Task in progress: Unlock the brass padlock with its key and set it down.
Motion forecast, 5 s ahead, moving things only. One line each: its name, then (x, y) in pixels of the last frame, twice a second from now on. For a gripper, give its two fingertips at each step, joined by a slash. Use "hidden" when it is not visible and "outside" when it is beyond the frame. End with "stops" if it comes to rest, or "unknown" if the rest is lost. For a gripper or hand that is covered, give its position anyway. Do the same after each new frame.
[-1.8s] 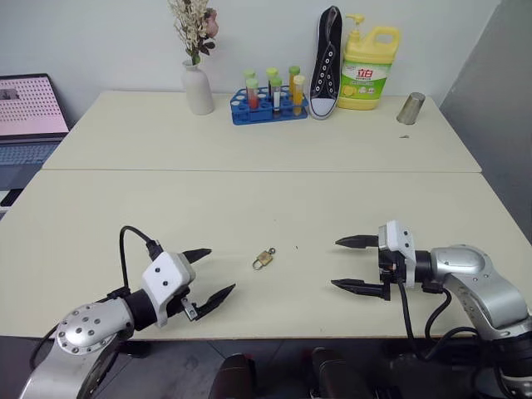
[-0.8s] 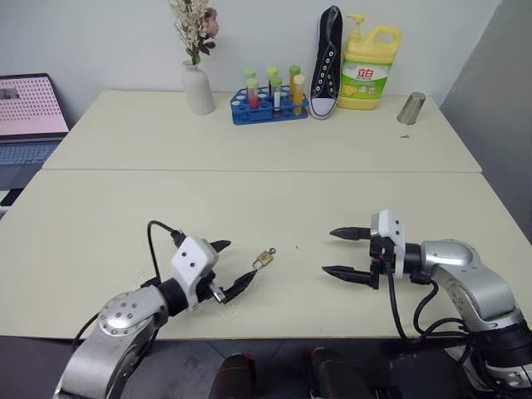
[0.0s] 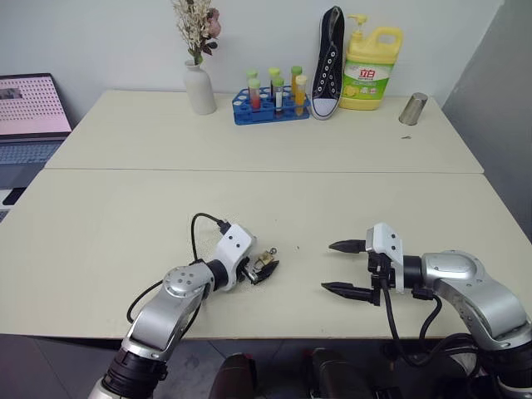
brass padlock: (263, 260) (259, 260) (277, 245) (293, 236) (292, 235) (294, 237) (295, 238) (294, 239) (292, 239) (292, 239) hidden
small silver key: (272, 251) (268, 253) (290, 243) (308, 237) (307, 236) (308, 238) (308, 239) hidden hidden (304, 241) hidden
left gripper: (254, 245)/(279, 261) (261, 250)/(272, 260) (286, 237)/(287, 249) (306, 229)/(302, 242) (305, 228)/(302, 240) (307, 229)/(303, 242) (308, 231)/(305, 243) (306, 232)/(303, 244) stops
right gripper: (328, 246)/(321, 284) (328, 245)/(320, 283) (333, 235)/(322, 269) (327, 222)/(314, 251) (314, 224)/(304, 249) (310, 231)/(305, 244) (306, 236)/(305, 240) (304, 238)/(304, 241) (302, 238)/(302, 240) (301, 235)/(299, 241) (299, 232)/(295, 247)

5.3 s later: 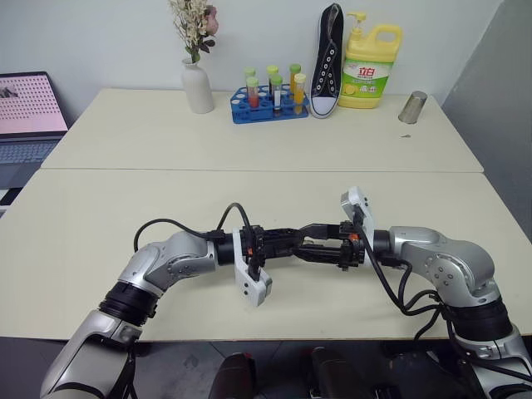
brass padlock: hidden hidden hidden (293, 232) (299, 230) (296, 233) (296, 234) (296, 235) (298, 236) (298, 236) (301, 240)
left gripper: (304, 234)/(300, 247) (305, 234)/(300, 246) (304, 237)/(299, 255) (295, 230)/(292, 251) (278, 202)/(277, 207) (289, 221)/(285, 225) (293, 230)/(290, 234) (295, 235)/(294, 238) (296, 231)/(294, 234) (287, 233)/(287, 242) (265, 235)/(268, 269)
right gripper: (298, 230)/(293, 251) (296, 235)/(294, 244) (295, 236)/(293, 244) (299, 233)/(297, 241) (304, 232)/(303, 238) (301, 234)/(300, 241) (301, 235)/(300, 242) (301, 236)/(300, 243) (302, 238)/(300, 245) (302, 239)/(301, 246) (305, 244)/(304, 248)

